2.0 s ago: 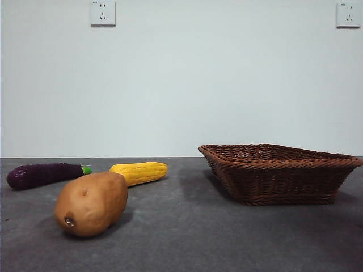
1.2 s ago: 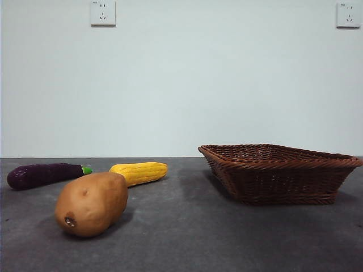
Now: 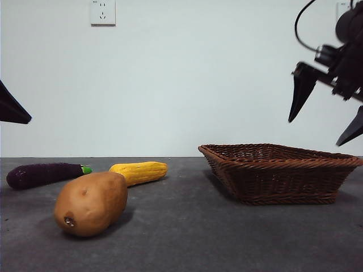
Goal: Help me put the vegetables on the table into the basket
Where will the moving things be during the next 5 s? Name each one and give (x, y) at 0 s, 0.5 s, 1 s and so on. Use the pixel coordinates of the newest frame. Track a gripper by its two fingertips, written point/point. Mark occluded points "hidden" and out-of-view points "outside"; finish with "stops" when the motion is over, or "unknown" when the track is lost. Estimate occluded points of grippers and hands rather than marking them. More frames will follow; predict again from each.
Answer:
brown wicker basket: (280, 173) (280, 173) (277, 149) (302, 86) (304, 39) (306, 46) (285, 123) (260, 136) (259, 137) (263, 140) (263, 142)
yellow corn cob: (138, 173) (138, 173) (138, 173) (138, 173) (138, 173) (136, 170) (169, 124) (193, 127) (205, 142) (204, 143) (206, 145)
left gripper: (27, 123)/(31, 118) (32, 133)/(36, 128) (62, 103)/(68, 100) (114, 138)/(146, 133) (112, 173)/(147, 179) (119, 171)/(140, 178) (149, 124)/(177, 131) (177, 119)/(211, 115) (132, 52)/(181, 33) (54, 57)/(106, 40) (57, 173)/(120, 174)
right gripper: (289, 122)/(337, 145) (281, 160)/(315, 171) (299, 133)/(305, 134) (338, 67)/(343, 68) outside outside (307, 117)/(314, 117) (288, 111)/(294, 112) (285, 112)/(290, 112) (284, 115)/(290, 115) (284, 119)/(290, 119)

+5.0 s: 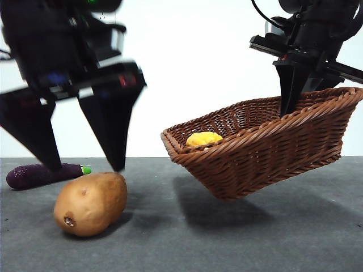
brown wicker basket: (263, 142) (268, 145) (267, 145) (255, 141) (243, 139) (243, 138) (246, 138) (248, 140) (248, 142) (239, 133) (236, 131)
yellow corn cob: (206, 145) (210, 148) (209, 148) (194, 144) (179, 140) (180, 140) (181, 141) (183, 143) (184, 145) (178, 135) (177, 133)
brown potato: (91, 204) (93, 194) (123, 130) (198, 61) (211, 103) (208, 132) (210, 133) (213, 135) (214, 139) (204, 127) (203, 123)
purple eggplant: (47, 175) (47, 175) (47, 175) (47, 175) (47, 175) (47, 175) (47, 175) (56, 161) (94, 99) (164, 80) hidden
left gripper: (57, 171)/(119, 171) (70, 198)/(132, 207) (99, 133)/(156, 136) (170, 78)/(236, 59) (155, 92)/(217, 77) (78, 85)/(131, 71) (5, 159)/(47, 161) (21, 173)/(47, 172) (56, 114)/(76, 101) (130, 96)/(151, 78) (139, 99)/(190, 51)
right gripper: (284, 119)/(289, 118) (288, 122)/(294, 121) (286, 122)/(292, 122) (275, 117)/(281, 117) (263, 114)/(269, 114) (263, 113)/(269, 113) (266, 113)/(272, 113) (266, 114)/(272, 114) (267, 117)/(272, 117) (260, 109)/(267, 109) (258, 106)/(265, 107)

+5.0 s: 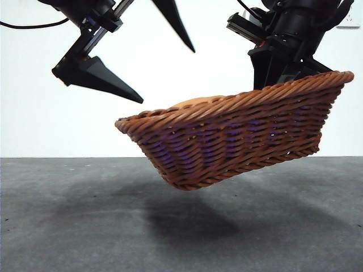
brown wicker basket: (235, 130) (259, 139) (292, 170) (286, 172) stops
yellow corn cob: (176, 133) (202, 138) (248, 162) (247, 165) stops
brown potato: (201, 123) (231, 136) (271, 163) (266, 168) stops
left gripper: (142, 102)/(195, 52) (71, 39)/(76, 36) outside outside outside outside outside (16, 52)/(23, 48) (22, 71)/(25, 66) outside outside
right gripper: (258, 106)/(264, 107) (279, 119)/(284, 119) (314, 155)/(320, 155) (307, 160)/(313, 161) (313, 103)/(352, 118) outside outside outside outside outside outside

